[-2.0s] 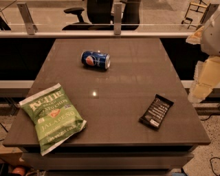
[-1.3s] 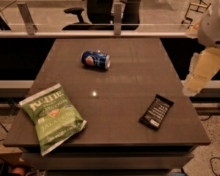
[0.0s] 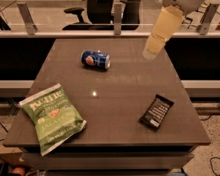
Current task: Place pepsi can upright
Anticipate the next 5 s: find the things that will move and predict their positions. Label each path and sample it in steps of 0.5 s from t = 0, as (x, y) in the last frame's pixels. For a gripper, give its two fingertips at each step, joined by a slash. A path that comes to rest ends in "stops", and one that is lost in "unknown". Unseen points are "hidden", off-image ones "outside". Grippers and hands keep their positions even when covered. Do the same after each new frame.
robot gripper with yellow fingers: (148, 58)/(162, 5) (130, 56)/(140, 7) (112, 54)/(118, 10) (103, 53)/(110, 14) (99, 56)/(108, 20) (96, 61)/(106, 26) (93, 66)/(104, 32) (90, 62)/(101, 32) (88, 62)/(101, 34) (88, 64)/(102, 37) (88, 68)/(103, 42)

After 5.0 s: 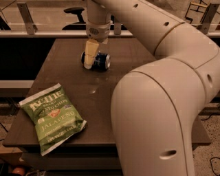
blue Pepsi can: (96, 60) (96, 60) (96, 60) (96, 60) (96, 60) (95, 61) (95, 61) (96, 60) (97, 57) (101, 51) (103, 45)
robot gripper with yellow fingers: (88, 68)/(103, 42) (86, 69)/(103, 42) (86, 70)/(103, 44) (86, 72)/(102, 47) (87, 74)/(101, 52) (89, 71)/(98, 55) (89, 69)/(96, 56) (90, 68)/(97, 54) (91, 66)/(98, 51) (95, 60)/(101, 46) (96, 54)/(102, 40)

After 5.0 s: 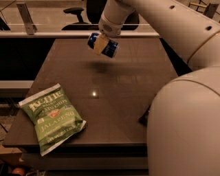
blue Pepsi can: (103, 45) (103, 40) (102, 38) (99, 41) (95, 43) (95, 47) (97, 49) stops
robot gripper with yellow fingers: (96, 54)/(102, 40) (96, 49)/(101, 36) (95, 46)/(98, 33) (92, 48)/(95, 35) (88, 50)/(91, 37) (88, 52)/(92, 39) (89, 54)/(93, 41) stops

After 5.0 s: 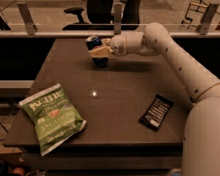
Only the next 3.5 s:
robot gripper with yellow fingers: (89, 54)/(93, 41) (89, 53)/(93, 40) (89, 52)/(94, 40) (90, 53)/(95, 40) (92, 54)/(97, 42) stops

